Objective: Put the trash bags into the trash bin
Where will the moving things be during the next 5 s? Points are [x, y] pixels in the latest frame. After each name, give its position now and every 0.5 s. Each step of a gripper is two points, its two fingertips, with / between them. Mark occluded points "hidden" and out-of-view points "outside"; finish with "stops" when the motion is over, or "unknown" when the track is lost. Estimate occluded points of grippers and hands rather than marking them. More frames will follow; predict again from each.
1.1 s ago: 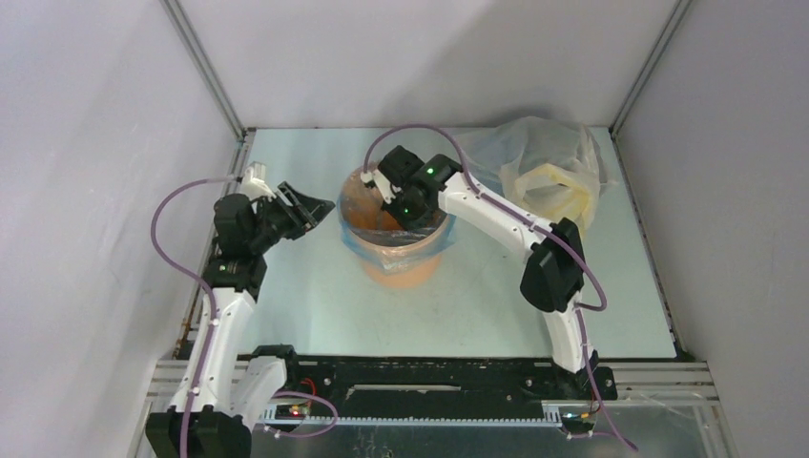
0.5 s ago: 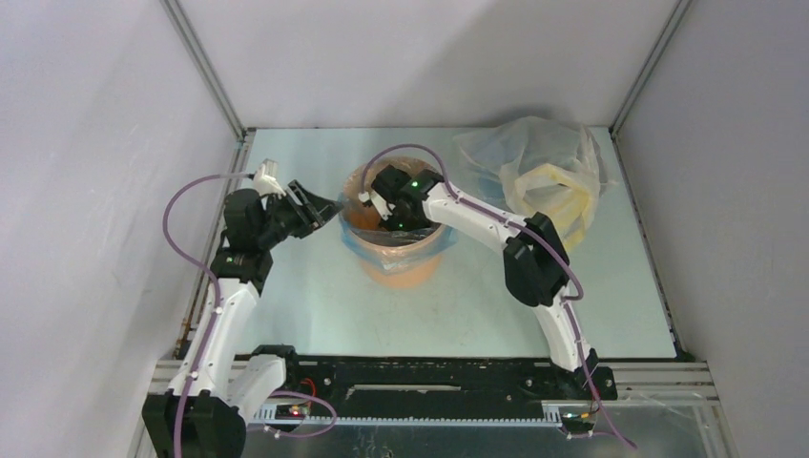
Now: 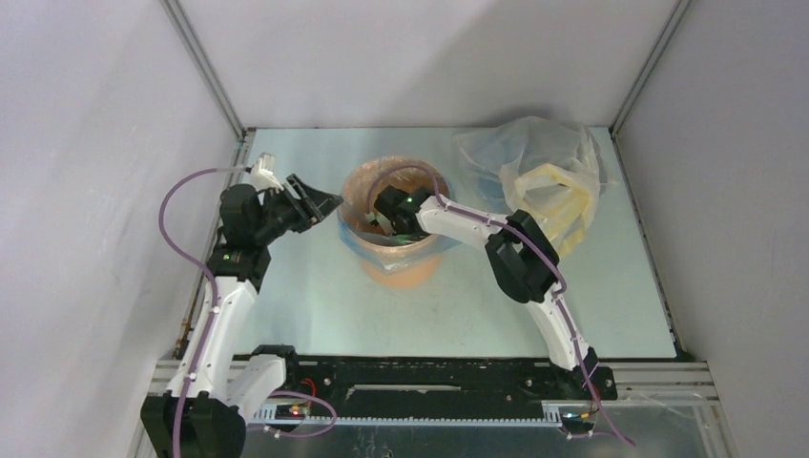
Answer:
orange trash bin: [396, 223] [396, 223] [396, 223] [395, 223] [394, 223] [392, 219] [393, 205] [394, 191] [394, 185] stops
clear trash bag with blue rim: [398, 216] [398, 216] [398, 216] [398, 216] [397, 215] [393, 209] [395, 196] [396, 182] stops
robot's left gripper: [329, 205]/[341, 198] [329, 205]/[342, 198] [328, 201]/[341, 194] [318, 195]/[338, 189] [325, 205]/[344, 201] [335, 194]/[335, 194] [336, 169]/[336, 169] [316, 165]/[351, 157] [291, 232]/[324, 222] [264, 233]/[297, 220] [257, 219]/[288, 207]
robot's right gripper: [419, 267]/[419, 267] [420, 267]/[420, 267] [415, 239]/[415, 239] [425, 208]/[428, 205] [454, 210]/[487, 190] [472, 218]/[506, 206] [498, 218]/[532, 216] [502, 237]/[538, 236] [525, 230]/[561, 235] [543, 231]/[580, 236] [536, 218]/[572, 220]

